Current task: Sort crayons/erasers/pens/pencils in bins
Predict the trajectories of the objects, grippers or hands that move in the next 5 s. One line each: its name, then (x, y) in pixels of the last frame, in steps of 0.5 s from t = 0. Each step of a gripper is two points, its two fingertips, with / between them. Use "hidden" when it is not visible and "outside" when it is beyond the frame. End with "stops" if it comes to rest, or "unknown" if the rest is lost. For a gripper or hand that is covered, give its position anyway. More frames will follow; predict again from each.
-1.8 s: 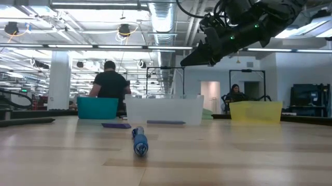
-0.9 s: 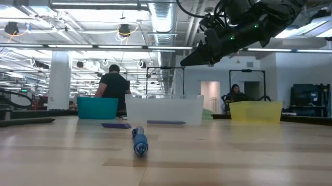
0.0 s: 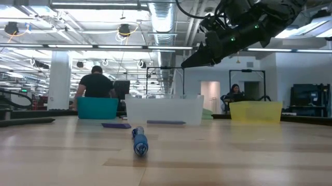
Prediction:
purple eraser: (116, 126) (116, 126) (116, 126) (116, 126) (116, 126) (116, 126) (116, 126) (102, 91) (103, 71) hidden hidden
robot's left gripper: outside outside (110, 32)/(110, 32) (121, 87)/(118, 86) (121, 117)/(112, 119) (117, 131)/(108, 135) (109, 135)/(106, 136) (99, 93)/(97, 93) (104, 65)/(104, 65) (102, 91)/(102, 91) (100, 106)/(101, 106)
robot's right gripper: (182, 65)/(182, 65) (182, 65)/(182, 65) (198, 54)/(198, 54) (205, 52)/(205, 52) (207, 53)/(207, 53) stops

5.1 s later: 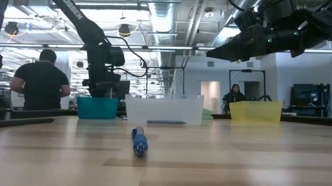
robot's left gripper: (99, 106)/(100, 106) (96, 102)/(97, 103) (98, 94)/(99, 94) (123, 60)/(123, 60) (130, 50)/(130, 50) (129, 42)/(129, 42) (129, 44)/(129, 44) (129, 44)/(129, 44) (129, 46)/(129, 46) (128, 52)/(128, 52) (128, 53)/(128, 53)
robot's right gripper: (207, 54)/(207, 54) (207, 52)/(207, 52) (206, 51)/(206, 51) (216, 56)/(216, 56) (238, 60)/(238, 60) (265, 67)/(265, 68) (271, 70)/(271, 70) (204, 58)/(204, 58) (174, 66)/(174, 66) (131, 87)/(132, 88) (103, 110)/(131, 120)

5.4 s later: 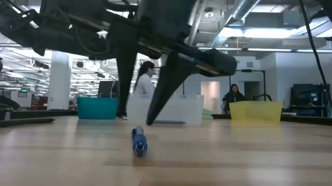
blue ballpoint pen: (140, 141) (173, 144) (199, 147) (199, 148) (200, 148) (204, 150) (211, 150) (207, 142) (196, 131) (194, 129) (194, 129)
robot's right gripper: (125, 116)/(151, 122) (127, 139)/(150, 143) (137, 108)/(165, 114) (155, 103)/(180, 110) (156, 103)/(175, 107) (163, 161)/(180, 154) (188, 163)/(194, 159) (185, 135)/(189, 133) (210, 83)/(211, 82) (204, 108)/(204, 107) (195, 104)/(195, 104)

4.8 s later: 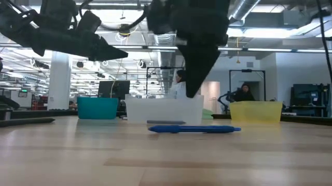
blue ballpoint pen: (194, 129) (194, 129) (194, 129) (193, 128) (192, 113) (192, 88) (229, 65) (251, 97) hidden hidden hidden
robot's right gripper: (194, 97)/(194, 97) (200, 111)/(200, 111) (222, 121)/(219, 121) (222, 143)/(220, 140) (221, 135)/(220, 134) (214, 93)/(214, 95) (242, 67)/(244, 67) (260, 96)/(263, 95) (255, 111)/(258, 110) (255, 116)/(258, 115) (254, 105)/(260, 104)

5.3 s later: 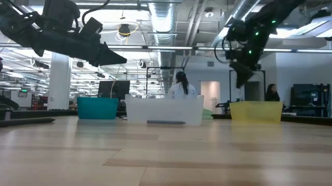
robot's left gripper: (127, 61)/(127, 61) (140, 73)/(140, 73) (154, 79)/(154, 79) (155, 102)/(156, 102) (150, 110)/(153, 111) (148, 113)/(150, 114) (147, 118)/(149, 119) (146, 122)/(147, 122) (148, 112)/(148, 112) (141, 105)/(142, 105) (130, 95)/(130, 95)
robot's right gripper: (237, 88)/(238, 87) (218, 67)/(218, 67) (215, 59)/(215, 60) (216, 62)/(216, 62) stops

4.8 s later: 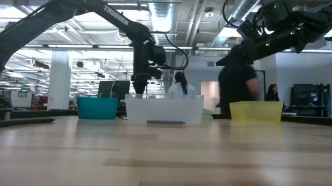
red eraser: hidden (123, 93) (105, 89) hidden hidden hidden hidden hidden hidden hidden hidden
robot's left gripper: (139, 99)/(139, 99) (123, 86)/(123, 86) (107, 88)/(107, 88) (104, 104)/(105, 104) (102, 107)/(104, 108) (105, 96)/(106, 96) (148, 76)/(148, 76) (168, 95)/(170, 94) (167, 112)/(172, 112) (166, 114)/(171, 113) (164, 116)/(169, 114)

